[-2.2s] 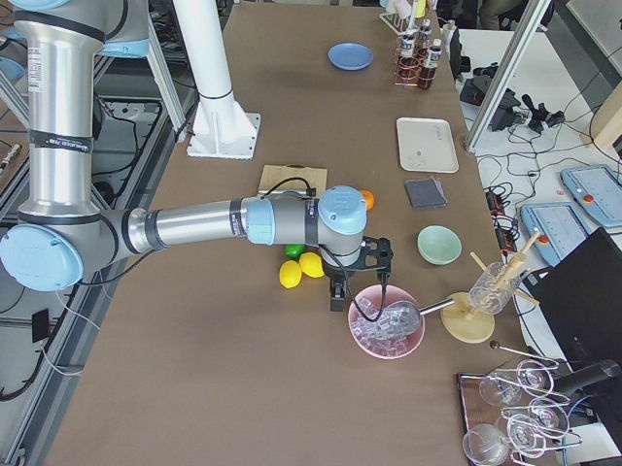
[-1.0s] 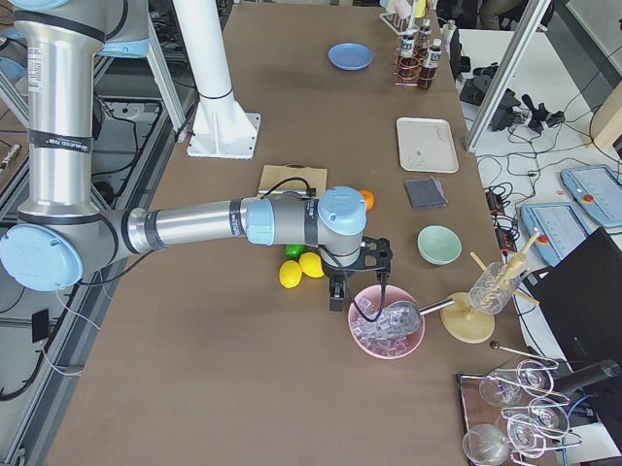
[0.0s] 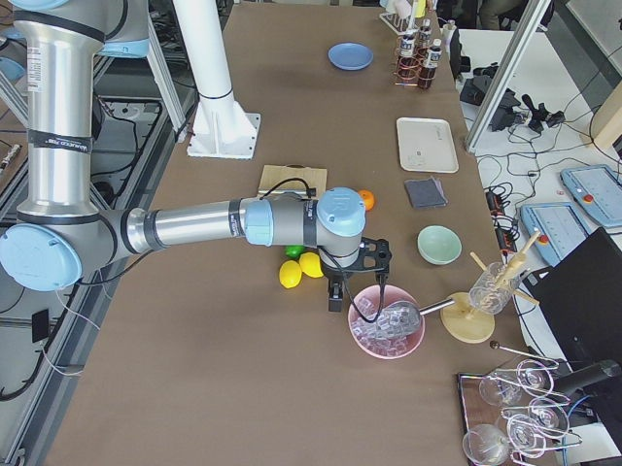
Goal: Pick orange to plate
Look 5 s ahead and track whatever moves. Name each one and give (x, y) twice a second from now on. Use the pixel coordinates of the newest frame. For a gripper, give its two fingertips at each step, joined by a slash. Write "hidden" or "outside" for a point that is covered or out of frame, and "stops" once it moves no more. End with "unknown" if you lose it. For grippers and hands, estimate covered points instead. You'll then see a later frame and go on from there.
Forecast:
robot's left gripper: outside outside outside outside outside/(352, 4) (362, 13)/(358, 20) (361, 28)/(356, 35) (358, 33)/(353, 39) (352, 42)/(347, 49) (348, 47)/(347, 49) (347, 49)/(346, 49)
robot's right gripper: (337, 271)/(335, 305) (337, 270)/(336, 304) (337, 269)/(336, 303) (346, 256)/(345, 289) (360, 231)/(360, 262) (370, 204)/(368, 231) (369, 183)/(366, 207) (367, 176)/(365, 198) stops

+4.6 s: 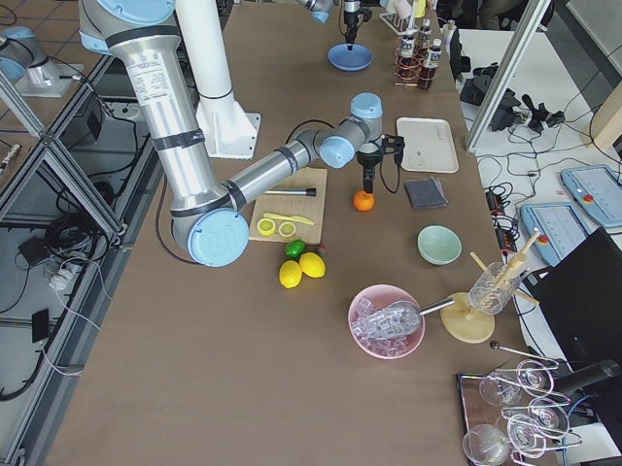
blue plate: (350, 56) (351, 57) (353, 62) (357, 76) (355, 90) (347, 105) (339, 119) (332, 128) (327, 135) (331, 137) (337, 138)
orange fruit: (363, 200) (363, 200) (363, 200) (363, 200) (363, 200) (363, 200) (363, 200) (367, 197) (371, 192) (373, 185) (373, 177)
robot's left gripper: (347, 48)/(347, 49) (348, 48)/(348, 48) (357, 46)/(357, 46) (358, 63)/(358, 63) (355, 81)/(355, 81) (341, 100)/(341, 101) (337, 107)/(337, 107) (333, 114)/(333, 114) (326, 122)/(326, 123) (335, 120)/(335, 121) (337, 119)/(337, 122)
robot's right gripper: (370, 171)/(369, 192) (369, 175)/(367, 196) (369, 181)/(367, 202) (372, 186)/(370, 206) (374, 183)/(373, 202) (369, 187)/(368, 205) (366, 191)/(365, 209) (366, 195)/(365, 210) (373, 186)/(373, 201) (375, 179)/(374, 195) (375, 174)/(374, 190)

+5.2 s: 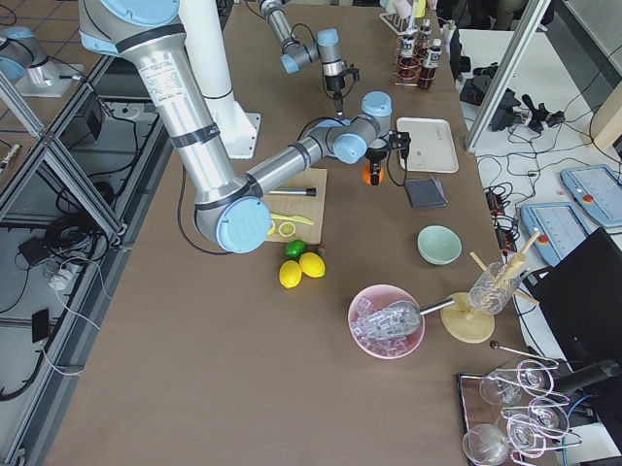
orange fruit: (373, 174) (362, 157) (350, 140) (343, 134) stops
robot's left gripper: (339, 116)/(339, 120) (360, 88)/(358, 96) (376, 51)/(371, 61) (384, 28)/(379, 38) (385, 22)/(381, 33) (387, 21)/(383, 31) (386, 20)/(382, 31) (382, 22)/(378, 33) (376, 19)/(371, 29) outside/(366, 10) outside
robot's right gripper: (375, 168)/(374, 185) (368, 149)/(367, 165) (356, 132)/(354, 147) (343, 127)/(342, 140) (341, 132)/(340, 144) (342, 127)/(340, 142) (353, 109)/(350, 125) (368, 122)/(364, 140) (380, 170)/(380, 192) (370, 239)/(374, 267) (344, 299)/(347, 334)

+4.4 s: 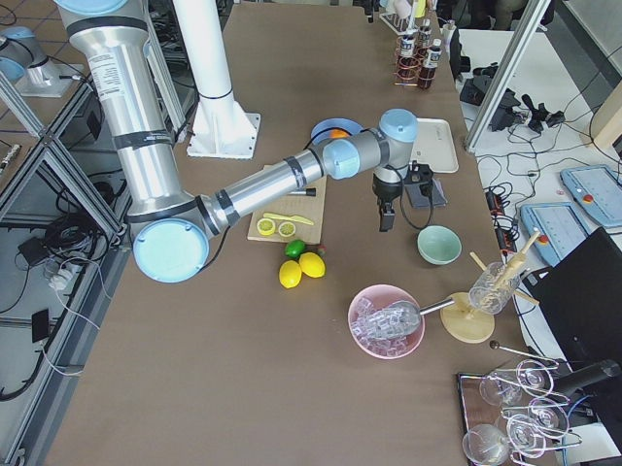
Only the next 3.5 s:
robot's left gripper: (373, 6)/(367, 16) outside outside stops
robot's right gripper: (377, 221)/(380, 248) (350, 286)/(353, 320) (336, 313)/(337, 349) (334, 313)/(335, 350) (336, 311)/(337, 347) (346, 304)/(348, 341) (354, 299)/(356, 336) (353, 299)/(355, 335)

